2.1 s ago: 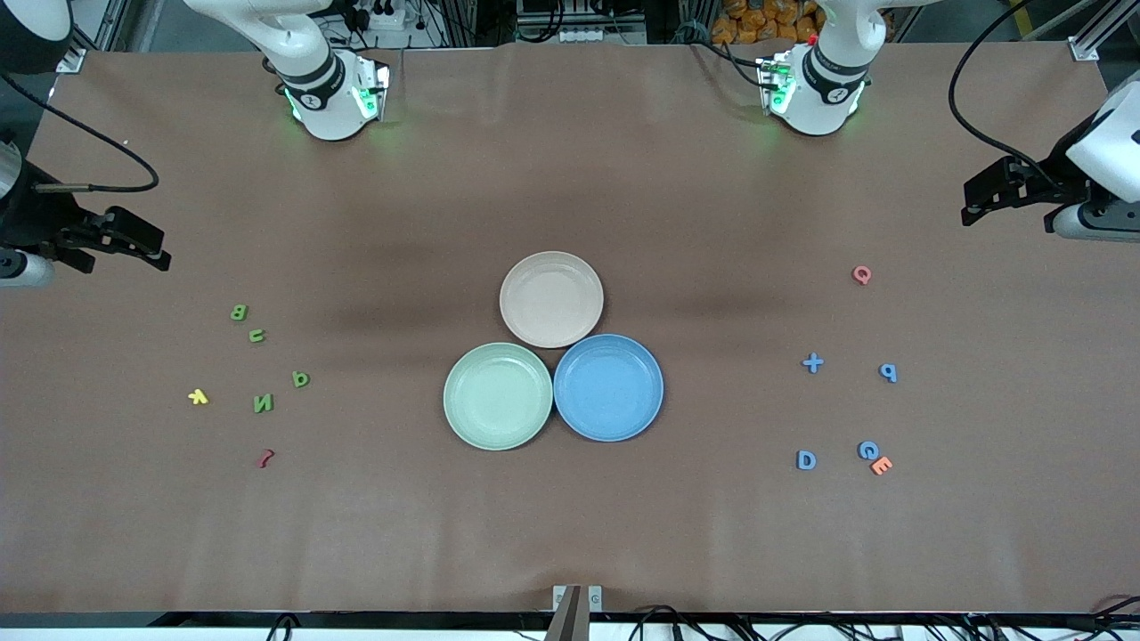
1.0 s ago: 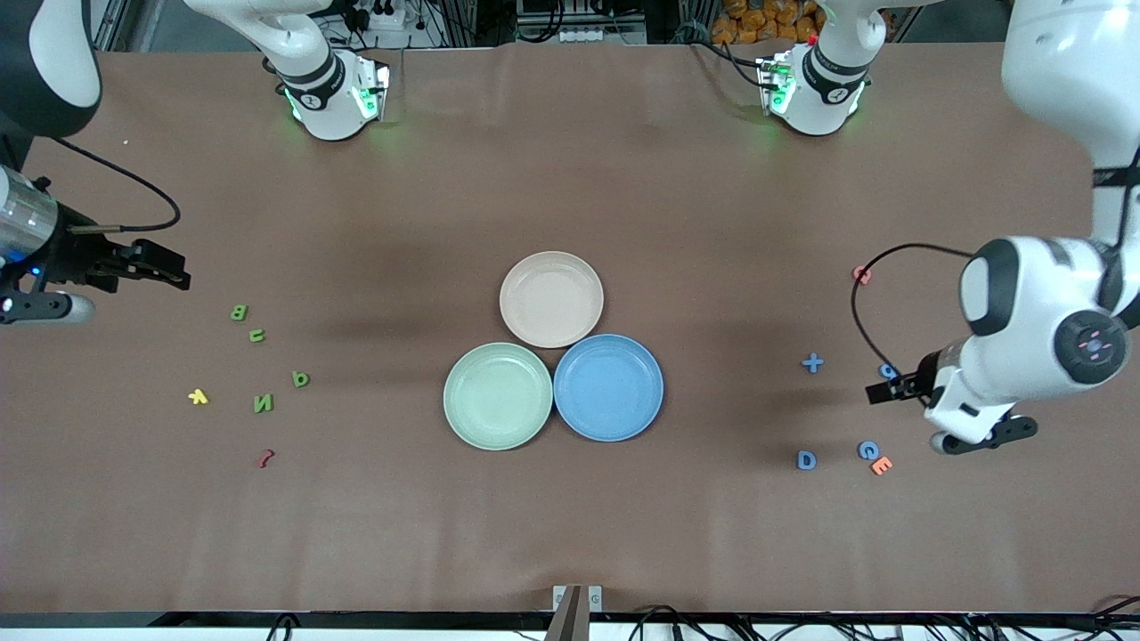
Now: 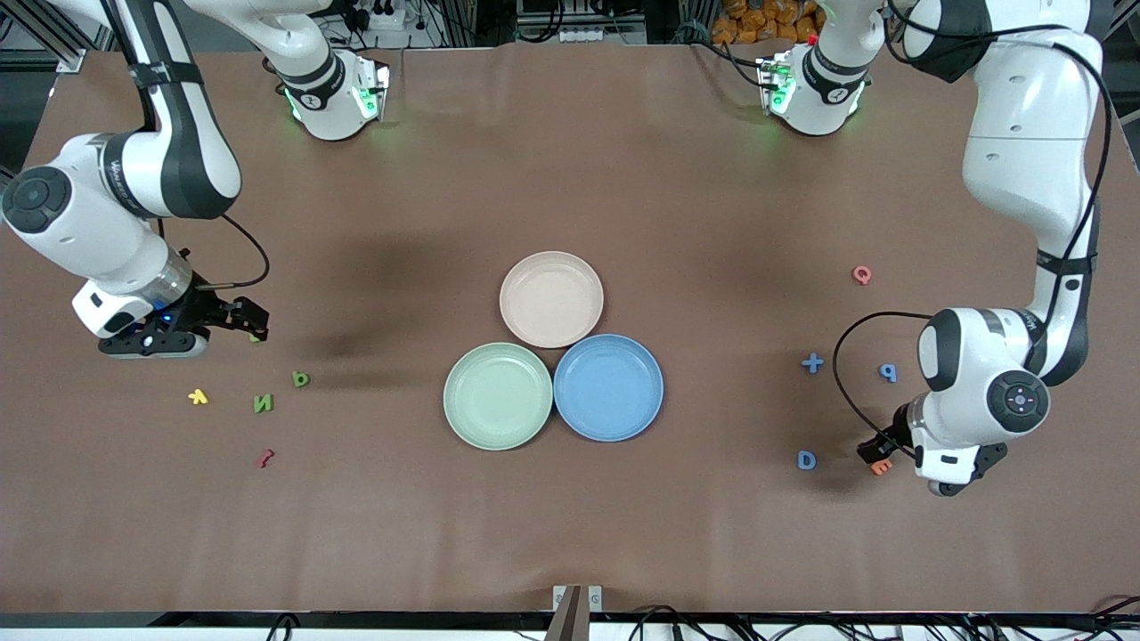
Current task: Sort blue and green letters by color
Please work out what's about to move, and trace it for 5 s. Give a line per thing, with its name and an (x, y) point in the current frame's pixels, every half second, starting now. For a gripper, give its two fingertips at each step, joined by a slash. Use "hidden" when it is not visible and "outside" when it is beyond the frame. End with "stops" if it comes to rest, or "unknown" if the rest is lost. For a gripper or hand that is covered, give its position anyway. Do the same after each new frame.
robot's left gripper: (866, 450)/(902, 421) (847, 457)/(882, 430) (849, 458)/(878, 437) (862, 455)/(876, 445) (854, 450)/(869, 440) (785, 440)/(803, 433) (680, 405)/(698, 398) (629, 388)/(647, 381) (607, 379)/(624, 373) (606, 390)/(649, 376) (715, 406)/(765, 397)
robot's right gripper: (210, 338)/(263, 336) (239, 352)/(290, 349) (259, 359)/(304, 356) (268, 365)/(309, 363) (275, 373)/(313, 371) (278, 374)/(313, 373) (279, 378)/(312, 376) (284, 379)/(314, 377) (292, 380)/(309, 380) (292, 385)/(305, 385) (338, 386)/(352, 389)

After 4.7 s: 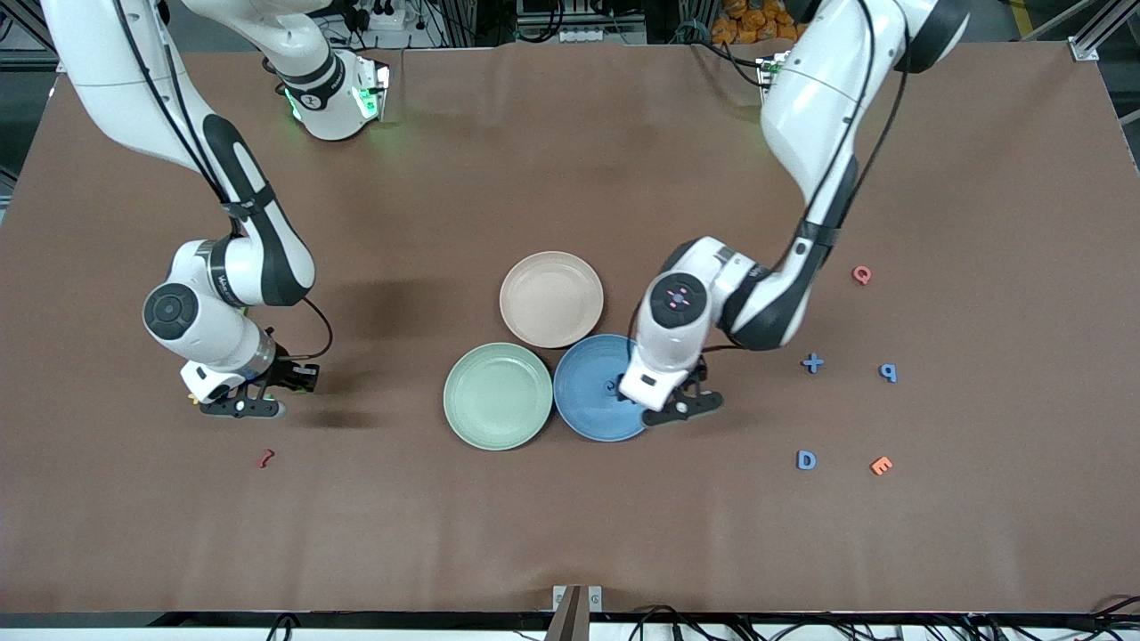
robot's left gripper: (633, 398)/(680, 386) (770, 394)/(821, 385) (820, 382)/(864, 361) (804, 391)/(836, 361) (795, 380)/(823, 348) (792, 375)/(819, 343) (795, 376)/(822, 344) (798, 378)/(825, 346) (799, 378)/(820, 353) (806, 377)/(818, 364) (803, 406)/(813, 392)
robot's right gripper: (297, 386)/(310, 386) (377, 381)/(390, 385) (440, 372)/(452, 378) (471, 372)/(483, 379) (457, 376)/(489, 394) (403, 373)/(447, 394) (335, 377)/(384, 392) (265, 380)/(316, 388) (236, 386)/(286, 390) (225, 387)/(274, 388) (218, 390)/(263, 387)

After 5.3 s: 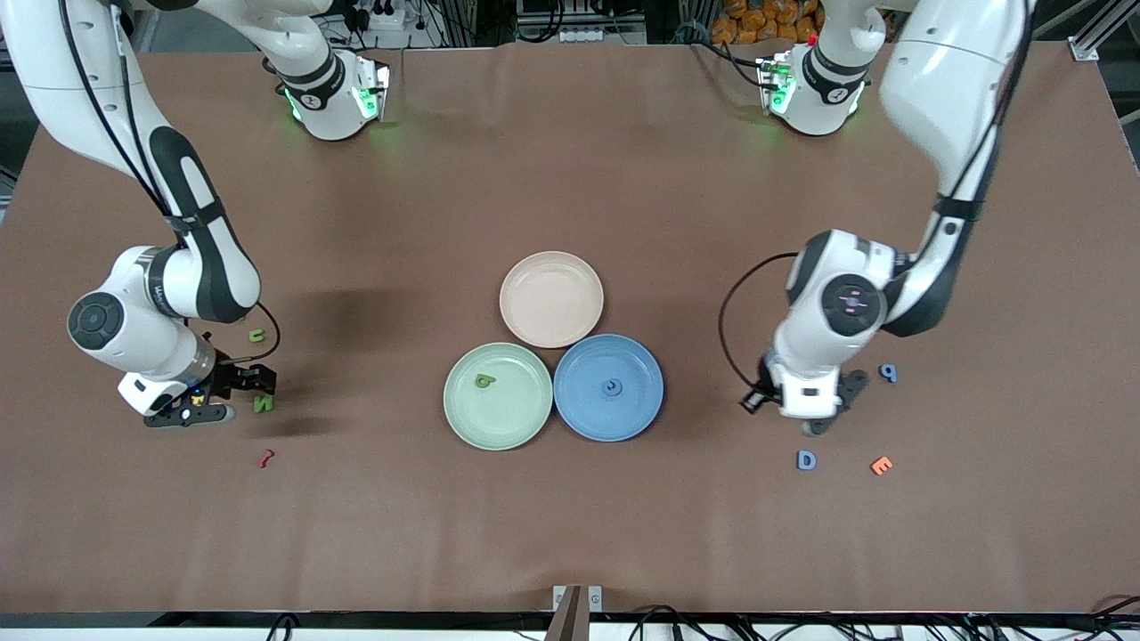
green letter N: (264, 402) (264, 402) (264, 402) (264, 402) (264, 402) (264, 402) (264, 402) (265, 405) (282, 408) (354, 399) (455, 381)
robot's left gripper: (750, 404)/(762, 391) (657, 393)/(670, 381) (619, 402)/(632, 392) (614, 409)/(648, 390) (665, 432)/(703, 406) (770, 455)/(807, 426) (821, 464)/(856, 433) (812, 435)/(852, 411) (808, 454)/(850, 433) (802, 446)/(849, 442) (791, 453)/(838, 450)
robot's right gripper: (229, 394)/(270, 390) (236, 398)/(272, 394) (239, 400)/(273, 397) (243, 401)/(276, 397) (246, 401)/(276, 398) (247, 402)/(274, 399) (249, 405)/(274, 402) (254, 406)/(270, 404) (265, 410)/(281, 409) (353, 405)/(369, 408) (446, 378)/(461, 384)

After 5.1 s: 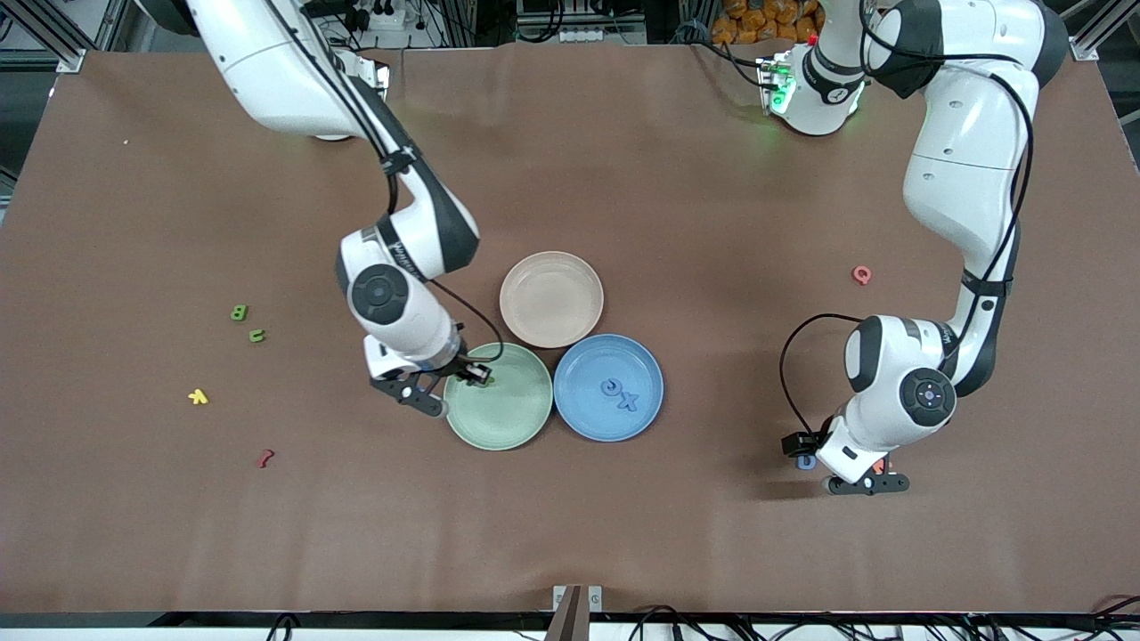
blue letter D: (805, 459) (805, 459) (805, 461) (788, 463) (714, 440) hidden hidden (639, 383) stops
green letter N: (476, 377) (509, 379) (513, 392) stops
robot's left gripper: (791, 453)/(837, 450) (793, 456)/(836, 452) (797, 459)/(812, 456) (793, 467)/(807, 462) (689, 432)/(703, 425) (621, 395)/(635, 389) (620, 390)/(656, 375) (704, 402)/(751, 386) (833, 392)/(885, 389) (866, 366)/(915, 371) (879, 361)/(926, 365)
robot's right gripper: (461, 372)/(475, 379) (495, 371)/(509, 379) (485, 369)/(514, 386) (466, 357)/(508, 383) (406, 337)/(455, 361) (310, 315)/(363, 331) (263, 298)/(317, 308) (241, 296)/(291, 299) (209, 306)/(258, 303) (226, 323)/(267, 319) (234, 327)/(269, 324)

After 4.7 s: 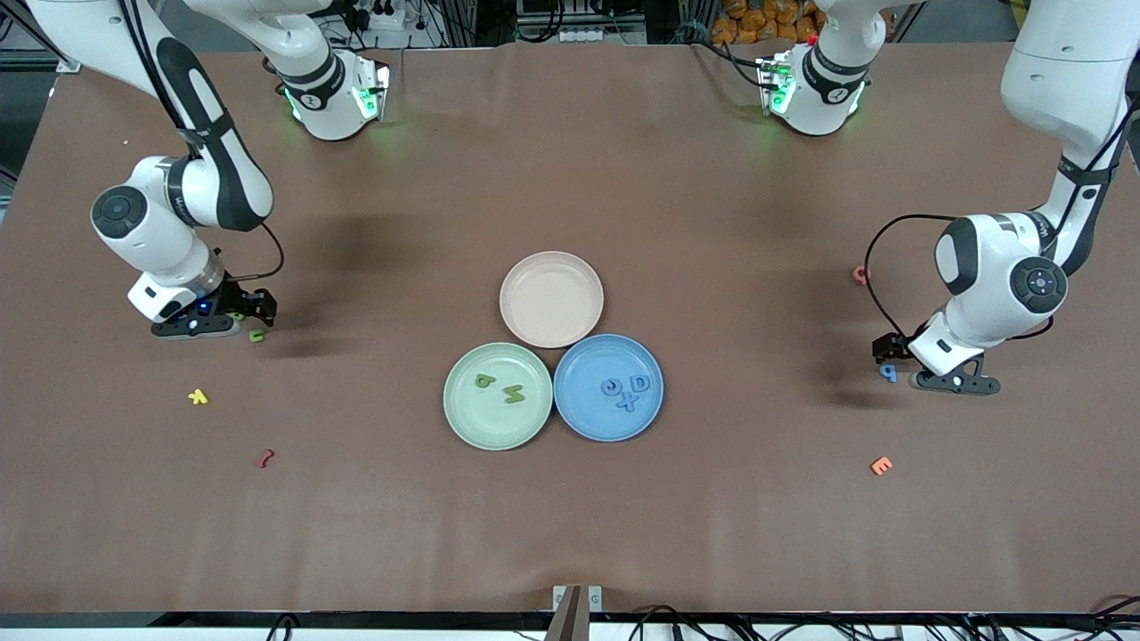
blue letter P: (887, 372) (887, 372) (887, 372) (897, 379) (888, 392) (810, 408) (690, 377) (622, 358) (611, 360) stops
robot's left gripper: (879, 361)/(928, 365) (876, 364)/(923, 367) (871, 371)/(915, 373) (889, 380)/(904, 381) (883, 392)/(897, 392) (800, 410)/(813, 406) (685, 385)/(698, 379) (616, 358)/(629, 352) (606, 356)/(645, 345) (682, 385)/(732, 376) (800, 394)/(851, 387)
robot's right gripper: (231, 326)/(269, 322) (232, 328)/(267, 324) (238, 328)/(268, 325) (237, 329)/(265, 326) (241, 332)/(267, 329) (249, 335)/(272, 332) (252, 338)/(270, 336) (255, 339)/(268, 337) (293, 350)/(306, 350) (374, 351)/(387, 353) (442, 344)/(455, 349)

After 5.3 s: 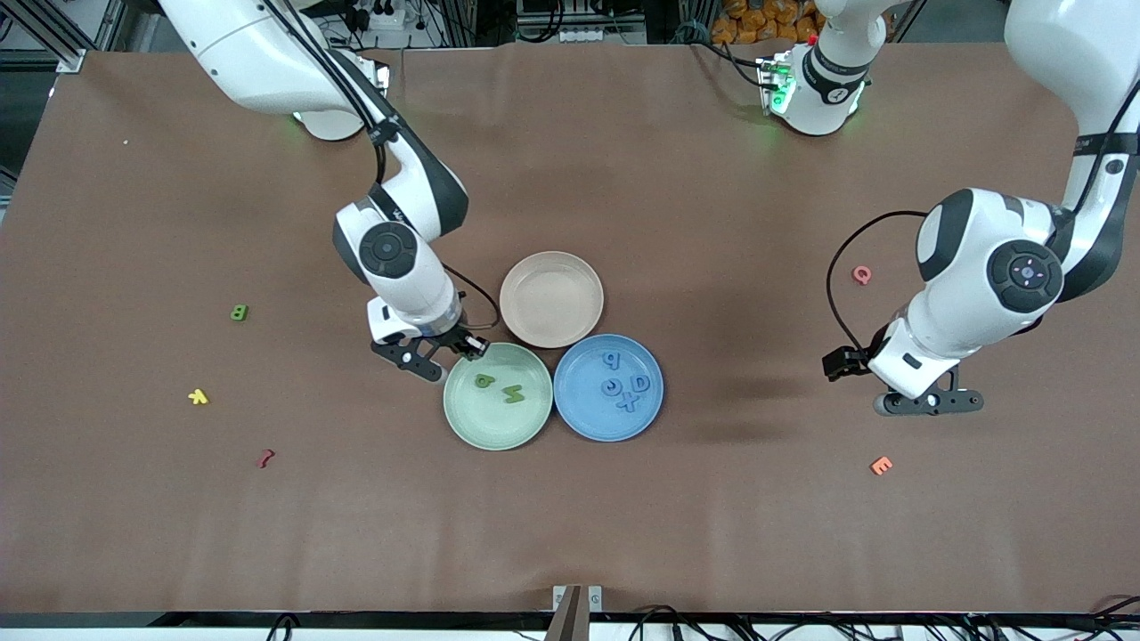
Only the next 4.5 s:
robot's left gripper: (832, 377)/(887, 374) (852, 353)/(910, 352) (898, 310)/(960, 316) (922, 291)/(986, 294) (945, 298)/(1013, 299) (963, 280)/(1034, 285) (966, 281)/(1037, 287) (983, 285)/(1053, 289) (983, 287)/(1053, 291) (970, 287)/(1041, 292)
robot's right gripper: (459, 349)/(471, 355) (485, 356)/(497, 363) (487, 356)/(511, 370) (459, 352)/(499, 377) (372, 347)/(420, 366) (258, 331)/(310, 339) (216, 319)/(267, 319) (182, 302)/(231, 300) (179, 294)/(226, 292) (188, 299)/(232, 297)

